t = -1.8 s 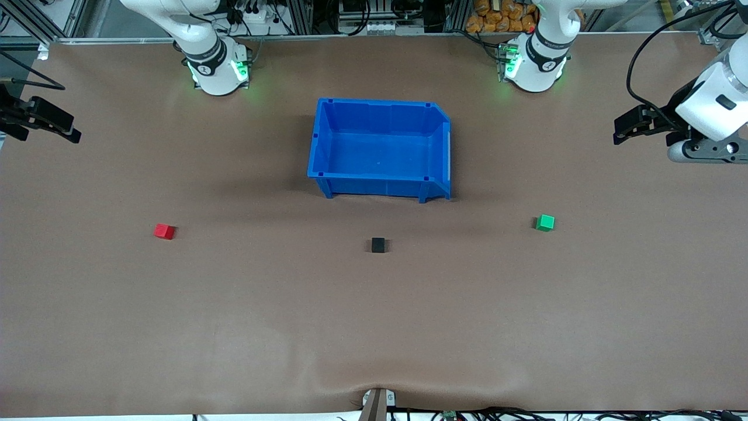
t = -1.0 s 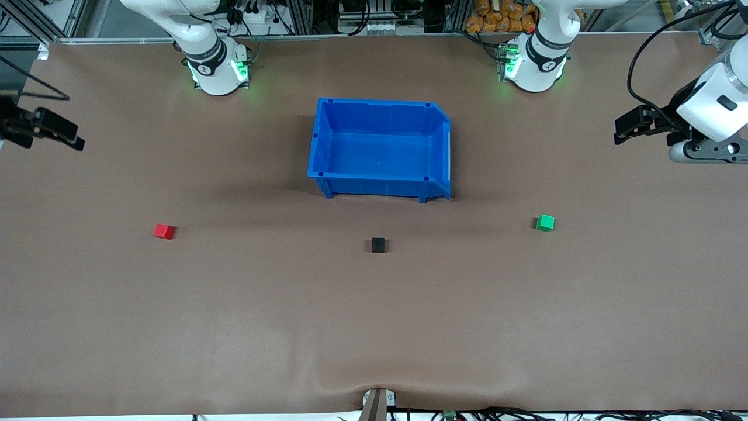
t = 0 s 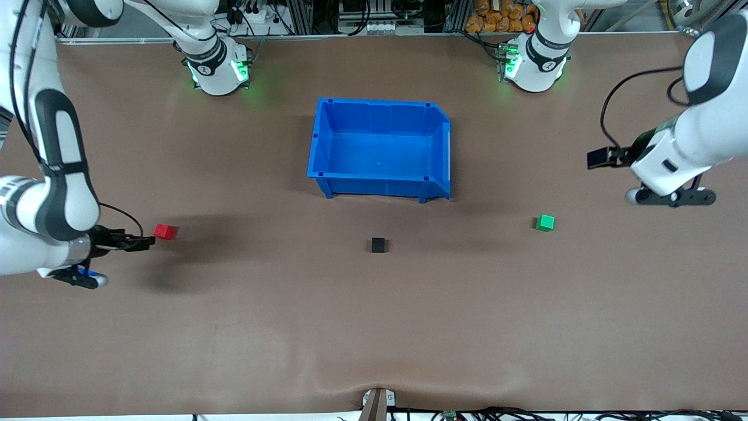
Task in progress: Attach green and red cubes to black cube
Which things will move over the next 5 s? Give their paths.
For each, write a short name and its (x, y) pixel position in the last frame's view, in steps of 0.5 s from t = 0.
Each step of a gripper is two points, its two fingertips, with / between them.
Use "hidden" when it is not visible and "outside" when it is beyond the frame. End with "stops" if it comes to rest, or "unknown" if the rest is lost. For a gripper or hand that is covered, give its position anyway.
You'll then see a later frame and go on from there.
red cube: (165, 232) (165, 232) (165, 232) (210, 230) (289, 253) (332, 261) (350, 250) (362, 243) stops
green cube: (545, 222) (545, 222) (545, 222) (545, 222) (545, 222) hidden hidden (497, 240) (448, 239) (422, 236) (406, 233)
robot's left gripper: (593, 168)/(636, 167) (562, 199)/(598, 199) (549, 206)/(581, 206) (537, 220)/(568, 222) (533, 225)/(563, 227) (538, 228)/(553, 229) (536, 238)/(548, 236) (508, 248)/(518, 241) (448, 246)/(452, 234) (426, 244)/(427, 231) (413, 238)/(410, 226)
robot's right gripper: (123, 235)/(151, 242) (145, 235)/(167, 240) (158, 233)/(169, 236) (206, 228)/(216, 237) (289, 249)/(293, 262) (333, 255)/(334, 268) (348, 244)/(349, 257) (363, 238)/(364, 251) (362, 236)/(363, 258) (317, 260)/(319, 292) (241, 251)/(255, 283)

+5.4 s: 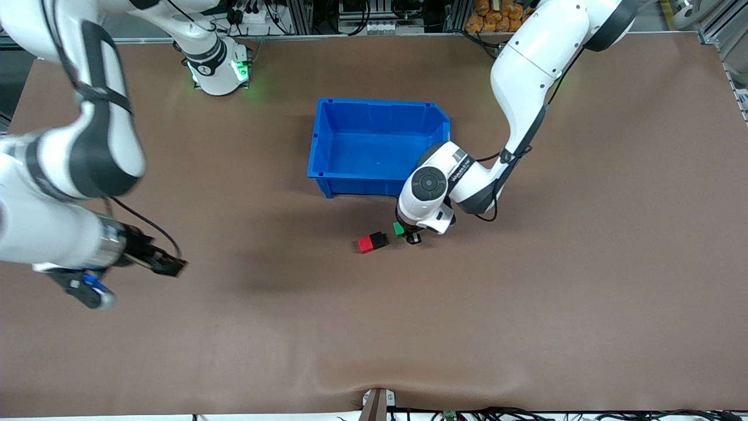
robot's left gripper: (406, 232)/(402, 220) (401, 230)/(396, 218) (395, 238)/(391, 226) (398, 254)/(394, 233) (397, 255)/(401, 225) (461, 262)/(470, 228) (560, 248)/(579, 214) (608, 209)/(643, 187) (626, 158)/(673, 156) (642, 139)/(693, 140) (647, 137)/(699, 137)
robot's right gripper: (152, 245)/(183, 266) (54, 209)/(98, 207) (36, 159)/(84, 156) (15, 135)/(66, 133) (14, 140)/(64, 139) stops

